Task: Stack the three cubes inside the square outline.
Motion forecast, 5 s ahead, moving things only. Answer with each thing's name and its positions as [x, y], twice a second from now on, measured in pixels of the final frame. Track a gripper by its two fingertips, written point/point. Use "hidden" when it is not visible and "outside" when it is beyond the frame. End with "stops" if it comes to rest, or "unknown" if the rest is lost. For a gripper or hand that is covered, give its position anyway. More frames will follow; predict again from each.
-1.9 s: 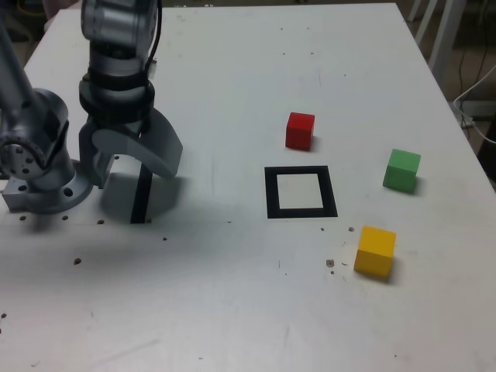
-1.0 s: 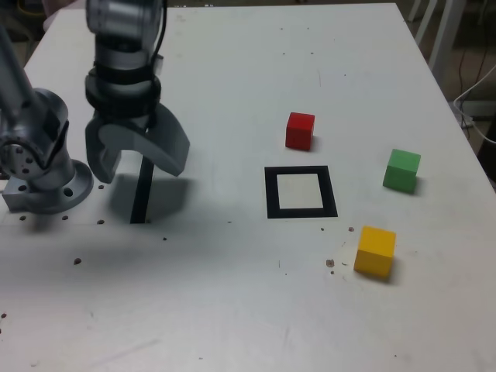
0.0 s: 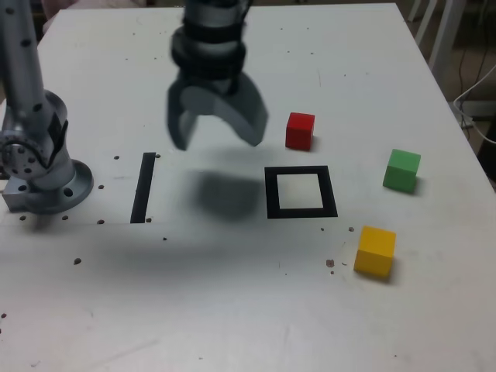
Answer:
red cube: [300, 131] [300, 131] [300, 131] [300, 131] [296, 131] [295, 144] [293, 158] [292, 171] [295, 179] stops
gripper: [257, 159]/[191, 141] [290, 146]/[228, 128] [319, 140]/[260, 122] [317, 150]/[277, 136] [295, 142]/[278, 136] [292, 144]/[275, 138] [291, 152]/[272, 148] [298, 185]/[278, 181] [300, 194]/[281, 190] [340, 197]/[280, 185] [336, 182]/[272, 172]

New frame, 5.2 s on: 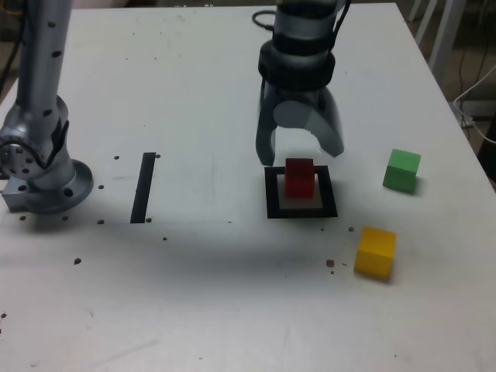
yellow cube: [375, 252] [375, 252] [375, 252] [374, 251] [365, 249] [348, 232] [319, 167] [303, 134] [304, 146] [302, 152] [303, 155]
gripper: [340, 163]/[272, 155] [379, 185]/[303, 169] [412, 253]/[332, 225] [375, 283]/[333, 265] [357, 276]/[336, 267] [351, 261]/[330, 251] [323, 168]/[302, 163] [307, 155]/[287, 151] [306, 172]/[287, 167] [307, 177]/[287, 172] [338, 187]/[286, 174]

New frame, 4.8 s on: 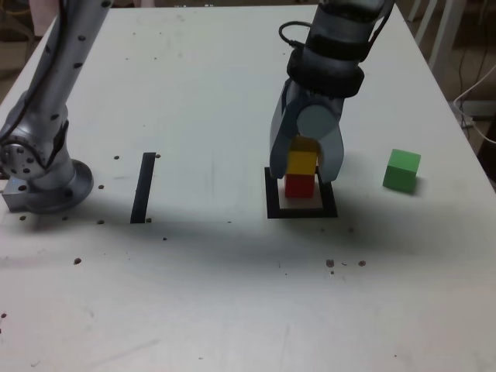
green cube: [401, 170] [401, 170] [401, 170] [401, 170] [401, 170] [401, 170] [400, 170] [388, 168] [383, 151] [353, 115] [316, 109]
gripper: [307, 180]/[286, 175] [346, 192]/[279, 174] [352, 150]/[283, 139] [401, 122]/[328, 109] [440, 154]/[367, 137] [435, 198]/[377, 180] [392, 189]/[372, 182] [391, 189]/[372, 182] [386, 183]/[368, 176] [374, 121]/[352, 117] [324, 131]/[302, 127]

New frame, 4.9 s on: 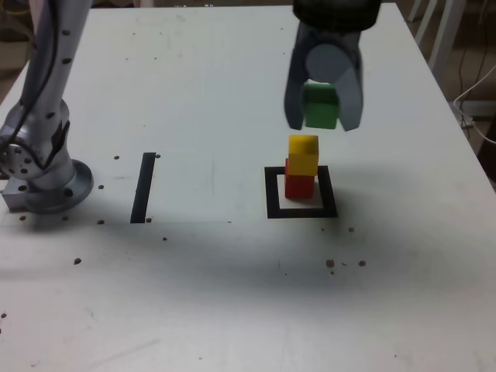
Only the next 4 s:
green cube: [321, 106] [297, 119] [300, 123] [304, 127] [306, 131] stops
gripper: [332, 129]/[310, 125] [306, 142]/[284, 137] [307, 144]/[285, 140] [314, 148]/[292, 144] [358, 158]/[287, 144] [353, 129]/[278, 121] [276, 118]/[202, 112] [224, 161]/[156, 158] [179, 185]/[112, 176]

